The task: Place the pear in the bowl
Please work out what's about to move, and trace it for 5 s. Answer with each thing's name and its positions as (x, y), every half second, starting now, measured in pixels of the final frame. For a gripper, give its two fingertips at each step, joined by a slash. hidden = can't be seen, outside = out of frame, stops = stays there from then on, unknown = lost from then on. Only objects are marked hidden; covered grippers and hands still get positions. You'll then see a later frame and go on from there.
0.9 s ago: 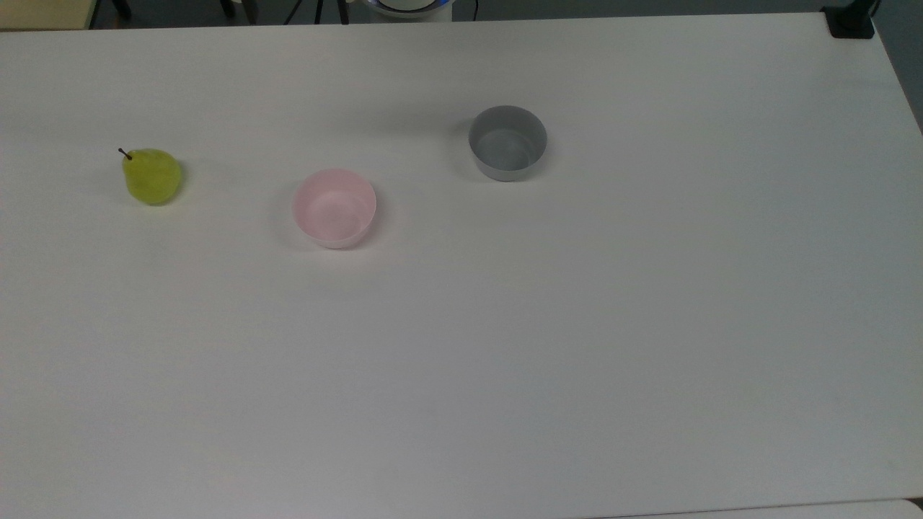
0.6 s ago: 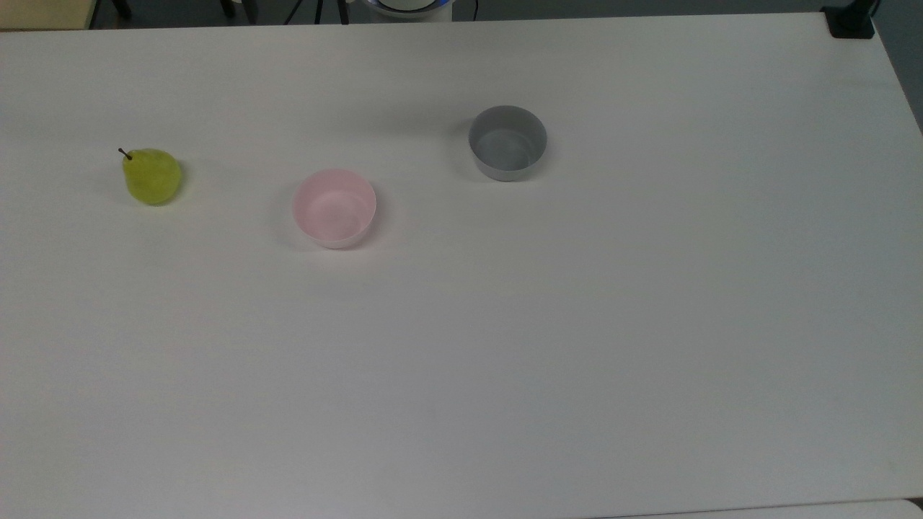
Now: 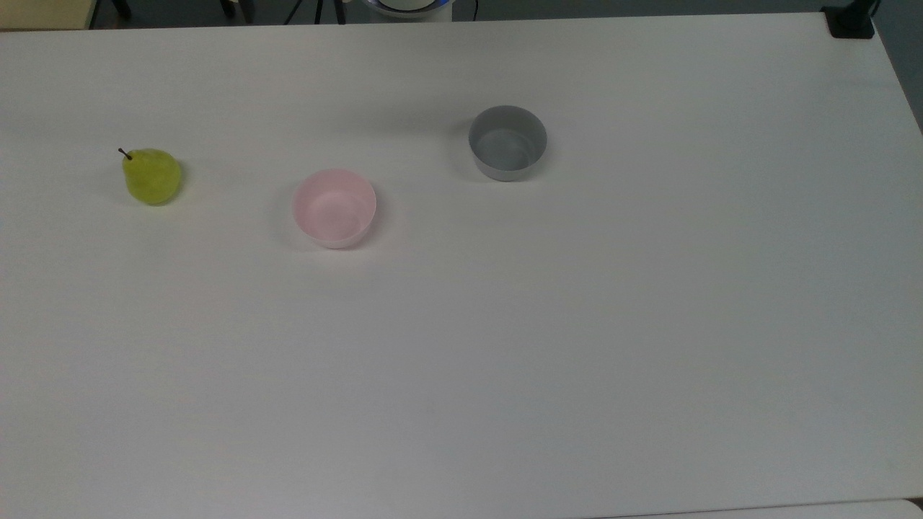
green pear: (151, 176) (151, 176) (151, 176) (151, 176) (151, 176) (151, 176) (151, 177) (150, 172) (141, 140) (182, 71) (285, 99)
black robot gripper: outside outside outside (94, 109)/(176, 108) (96, 144)/(171, 146) (106, 164)/(177, 167) (117, 173)/(179, 177) (122, 172)/(175, 177) (112, 141)/(168, 145) (150, 74)/(213, 75) (252, 103)/(317, 101)

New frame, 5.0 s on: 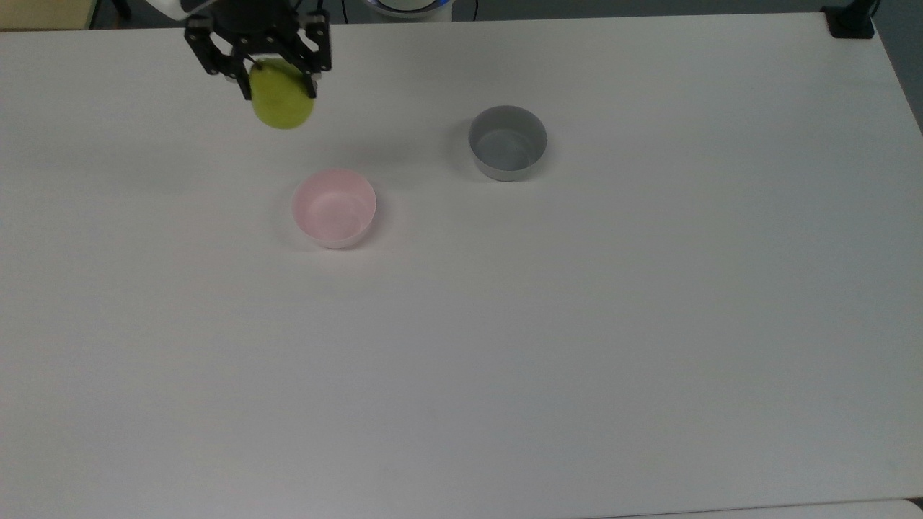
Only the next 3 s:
green pear: (281, 94) (331, 155) (340, 204) (337, 215) (332, 215) stops
black robot gripper: (248, 98)/(313, 97) (302, 161)/(359, 155) (313, 208)/(365, 202) (309, 217)/(362, 213) (296, 214)/(365, 209) (274, 173)/(351, 174) (250, 76)/(334, 87)

